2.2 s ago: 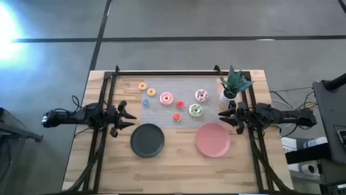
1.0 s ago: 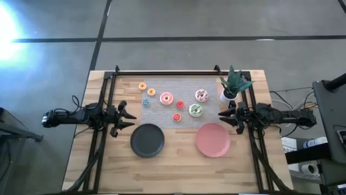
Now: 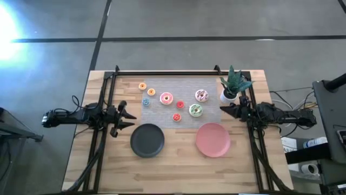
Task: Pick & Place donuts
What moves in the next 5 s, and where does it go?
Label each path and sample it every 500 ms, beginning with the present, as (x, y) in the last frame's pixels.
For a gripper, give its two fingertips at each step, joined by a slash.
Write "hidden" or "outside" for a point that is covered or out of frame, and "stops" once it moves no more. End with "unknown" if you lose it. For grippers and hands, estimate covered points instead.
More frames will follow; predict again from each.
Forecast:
robot's right gripper: (221, 108)/(220, 107) (223, 101)/(222, 101) (214, 109)/(214, 109) (210, 111)/(214, 111) (201, 112)/(207, 112) (196, 110)/(202, 110) (195, 107)/(201, 108) (197, 107)/(203, 107) (199, 108)/(205, 109) (193, 110)/(199, 111) (192, 109)/(195, 108)

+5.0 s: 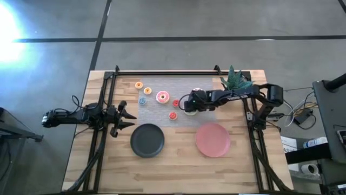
green frosted donut: (191, 109) (189, 112) hidden (207, 136) (204, 136) stops
robot's right gripper: (192, 109)/(195, 108) (187, 117)/(188, 117) (196, 126)/(196, 126) (206, 134)/(206, 134) (204, 136)/(207, 133) (197, 128)/(200, 121) (195, 110)/(199, 104) (194, 98)/(199, 93) (195, 97)/(199, 91) (193, 100)/(197, 94) (195, 100)/(198, 95)

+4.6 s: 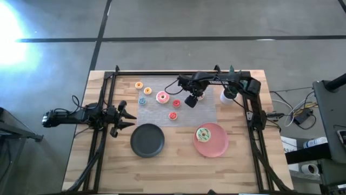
white donut with chocolate drizzle: (198, 94) (198, 94) (198, 93) (214, 121) (219, 136) (219, 138) stops
robot's right gripper: (195, 99)/(198, 94) (195, 100)/(198, 96) (196, 98)/(196, 98) (213, 125)/(213, 125) (217, 138)/(217, 138) (215, 142)/(218, 138) (214, 140)/(219, 134) (211, 138)/(216, 132) (201, 129)/(206, 124) (199, 125)/(203, 119) (199, 123)/(204, 117)

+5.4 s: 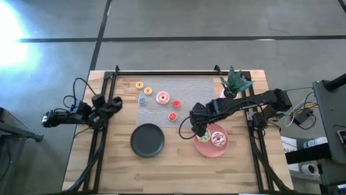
pink frosted donut: (163, 97) (163, 97) (163, 97) (163, 97) (163, 97) (163, 98) (163, 99) (164, 100) (163, 99) (163, 99) (149, 114)
robot's left gripper: (124, 106)/(120, 109) (139, 102)/(140, 102) (145, 103)/(146, 103) (153, 96)/(156, 98) (157, 95)/(161, 98) (159, 95)/(163, 98) (161, 94)/(161, 94) (160, 94)/(162, 95) (160, 94)/(164, 96) (162, 96)/(162, 96) (148, 111)/(148, 111)
robot's right gripper: (199, 123)/(204, 117) (197, 120)/(202, 115) (193, 112)/(198, 107) (193, 112)/(198, 107) (193, 112)/(198, 106) (193, 110)/(197, 104) (191, 104)/(195, 99) (190, 107)/(195, 101) (190, 107)/(194, 101) stops

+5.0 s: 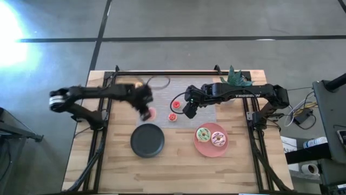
pink frosted donut: (149, 114) (143, 138) (144, 138) (152, 133) (175, 130) (187, 128) (189, 128) (190, 129) hidden hidden hidden
robot's left gripper: (148, 111)/(148, 111) (143, 134)/(143, 134) (142, 132)/(144, 136) (149, 129)/(149, 129) (177, 129)/(177, 129) (186, 123)/(186, 123) (188, 123)/(188, 123) (188, 121)/(189, 126) (172, 122)/(173, 128) (161, 126)/(162, 132) (155, 118)/(157, 123)
robot's right gripper: (188, 105)/(193, 100) (182, 108)/(186, 103) (181, 111)/(186, 107) (182, 114)/(187, 109) (198, 128)/(204, 124) (194, 130)/(199, 126) (190, 131)/(195, 128) (193, 130)/(194, 129) (206, 141)/(206, 141) (212, 146)/(213, 145) (209, 149)/(213, 147)

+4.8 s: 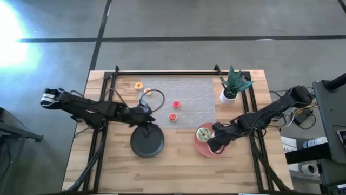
pink frosted donut: hidden hidden (214, 152) (214, 154) (214, 153) (211, 151) hidden (212, 145) (211, 144) (208, 143) (208, 143)
robot's left gripper: (155, 120)/(157, 125) (156, 118)/(158, 123) (156, 118)/(158, 123) (156, 117)/(158, 122) (156, 117)/(158, 122) (156, 117)/(158, 122) (156, 117)/(159, 122) (156, 117)/(159, 122) (156, 116)/(159, 120) (164, 116)/(167, 120) (169, 112)/(172, 116)
robot's right gripper: (212, 148)/(216, 146) (211, 147)/(215, 145) (212, 157)/(212, 151) (216, 164)/(216, 156) (216, 163)/(216, 155) (214, 155)/(215, 151) (209, 150)/(210, 150) (211, 147)/(211, 147) (214, 139)/(216, 136) (210, 138)/(213, 133) (211, 136)/(214, 132)

